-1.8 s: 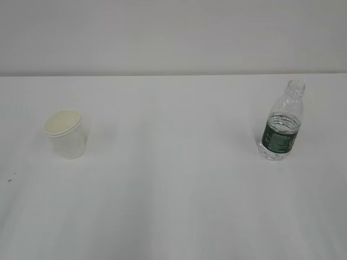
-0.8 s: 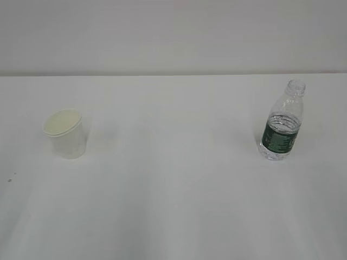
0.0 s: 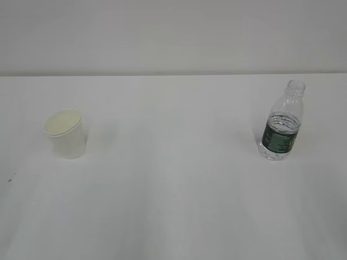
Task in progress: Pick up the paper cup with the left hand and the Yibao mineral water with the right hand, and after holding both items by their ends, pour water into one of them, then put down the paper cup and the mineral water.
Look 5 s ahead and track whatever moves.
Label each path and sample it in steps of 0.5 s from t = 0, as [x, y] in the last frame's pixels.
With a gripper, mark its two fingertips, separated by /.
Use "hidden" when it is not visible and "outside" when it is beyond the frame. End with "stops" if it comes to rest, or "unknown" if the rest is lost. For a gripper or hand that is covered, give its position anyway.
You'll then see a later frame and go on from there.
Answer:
robot's left gripper: outside outside outside outside outside outside/[2, 230] outside/[9, 190] outside/[22, 174] outside/[20, 174] [18, 177]/[39, 182] [23, 173]/[44, 180]
robot's right gripper: outside outside outside outside outside [338, 225]/outside [332, 199]/outside [327, 185]/outside [313, 182]/[345, 180] [316, 178]/[344, 177] [316, 178]/[343, 175]

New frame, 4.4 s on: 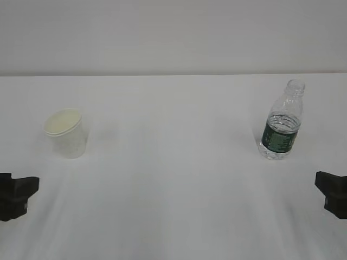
robot's left gripper: [16, 177]/[38, 180] [23, 173]/[43, 180] [23, 180]/[54, 189] [25, 174]/[56, 183] [26, 171]/[56, 179] [27, 165]/[56, 173] [27, 167]/[56, 174] [29, 165]/[58, 169] [11, 187]/[41, 192] [4, 186]/[35, 190] [4, 186]/[33, 189]
robot's right gripper: [318, 179]/[346, 179] [317, 176]/[345, 173] [305, 184]/[342, 181] [304, 177]/[342, 171] [301, 176]/[338, 163] [291, 195]/[325, 183] [291, 196]/[323, 186] [291, 194]/[323, 188] [292, 194]/[323, 187] [291, 192]/[322, 185] [298, 166]/[331, 164]

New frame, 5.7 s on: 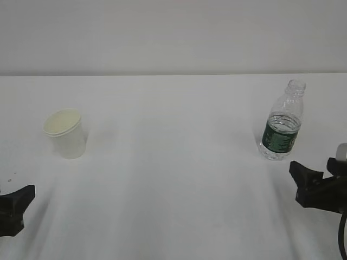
robot's left gripper: [5, 186]/[32, 189] [5, 186]/[32, 189] [5, 186]/[32, 189] [6, 184]/[33, 186] [24, 176]/[50, 179] [28, 170]/[54, 173] stops
robot's right gripper: [293, 168]/[325, 165] [284, 164]/[315, 160] [277, 160]/[308, 156] [273, 159]/[302, 155] [273, 159]/[302, 154] [273, 152]/[303, 148] [271, 144]/[300, 141] [271, 141]/[301, 137] [267, 157]/[296, 153] [265, 152]/[293, 148] [265, 148]/[293, 145]

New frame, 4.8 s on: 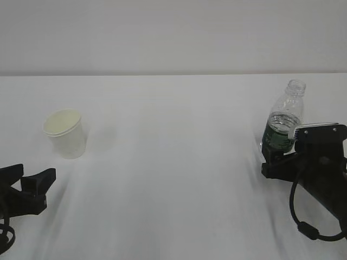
robot's right gripper: [265, 150]/[293, 146] [264, 144]/[292, 141] [264, 138]/[293, 135] [263, 140]/[290, 138] [261, 136]/[288, 134] [259, 132]/[285, 130] [262, 131]/[289, 130] [261, 127]/[288, 126] [261, 129]/[288, 128] [262, 131]/[286, 130] [263, 131]/[285, 130]

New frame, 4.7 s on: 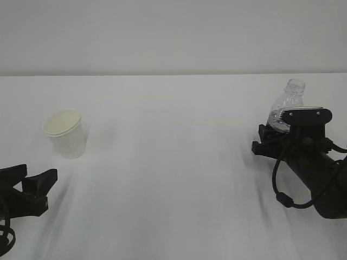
clear water bottle with green label: [282, 121] [282, 121] [280, 122] [279, 122] [277, 122] [279, 116] [281, 110] [284, 111] [287, 112] stops
robot's left gripper: [31, 170]/[55, 174] [31, 170]/[55, 174] [32, 170]/[55, 174] [32, 170]/[55, 174] [32, 170]/[55, 174] [32, 170]/[55, 174] [32, 170]/[55, 174] [31, 170]/[57, 175] [38, 163]/[69, 168] [52, 162]/[80, 166] [58, 158]/[85, 161]
robot's right gripper: [263, 131]/[285, 130] [263, 131]/[285, 130] [263, 131]/[285, 129] [262, 131]/[285, 129] [257, 131]/[279, 129] [258, 126]/[280, 124] [261, 122]/[284, 119] [266, 127]/[289, 123] [267, 123]/[290, 120] stops

